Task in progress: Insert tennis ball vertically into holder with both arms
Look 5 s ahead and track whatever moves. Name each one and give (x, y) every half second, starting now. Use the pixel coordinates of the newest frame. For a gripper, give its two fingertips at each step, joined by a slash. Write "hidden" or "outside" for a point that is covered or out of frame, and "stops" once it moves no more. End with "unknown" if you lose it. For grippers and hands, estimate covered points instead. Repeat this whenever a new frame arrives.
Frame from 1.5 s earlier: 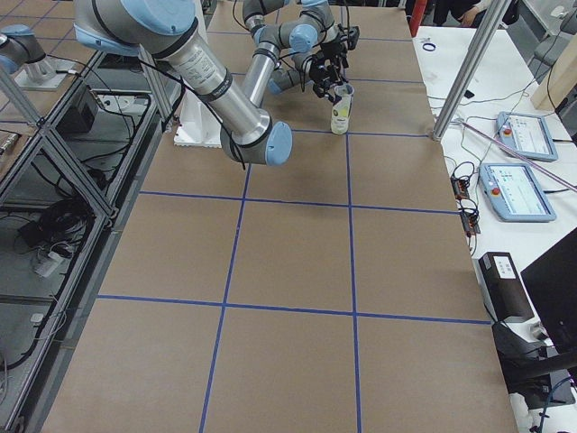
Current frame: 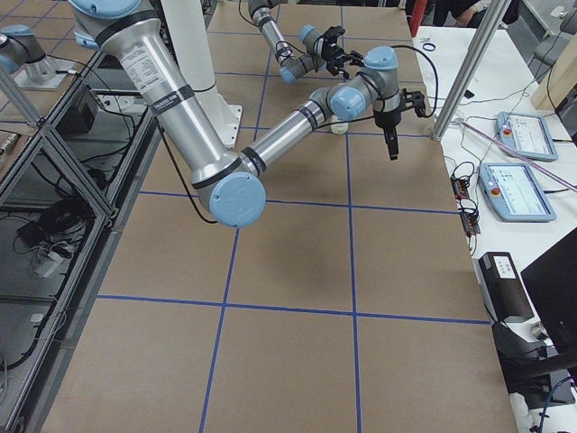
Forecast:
robot's left gripper: (364, 70)/(348, 78) (377, 54)/(361, 63) (383, 30)/(368, 40) (387, 11)/(371, 22) (384, 9)/(370, 19) (380, 5)/(369, 16) outside/(358, 2) outside outside/(324, 0) outside/(310, 0) outside/(309, 1)
robot's right gripper: (389, 140)/(394, 159) (373, 214)/(381, 238) (345, 273)/(352, 303) (330, 290)/(335, 321) (330, 290)/(334, 322) (330, 291)/(334, 322) (329, 292)/(333, 324) (324, 295)/(328, 326) (323, 295)/(326, 327) (315, 293)/(317, 325) (314, 289)/(317, 321)

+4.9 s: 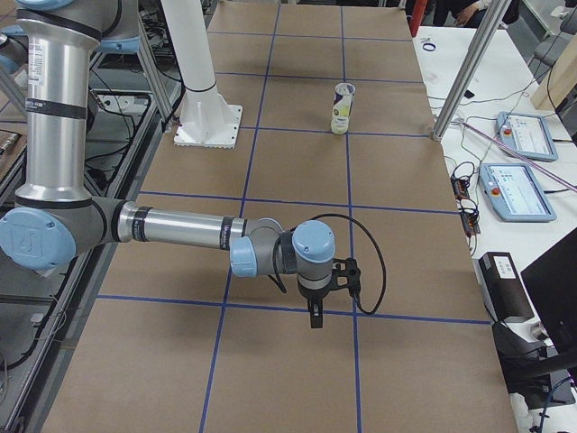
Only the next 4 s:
robot's right gripper: (313, 290)/(316, 322) (316, 286)/(319, 318) (314, 279)/(316, 311) (313, 280)/(315, 311) (313, 280)/(314, 312) (312, 281)/(313, 312) (308, 281)/(308, 313) stops

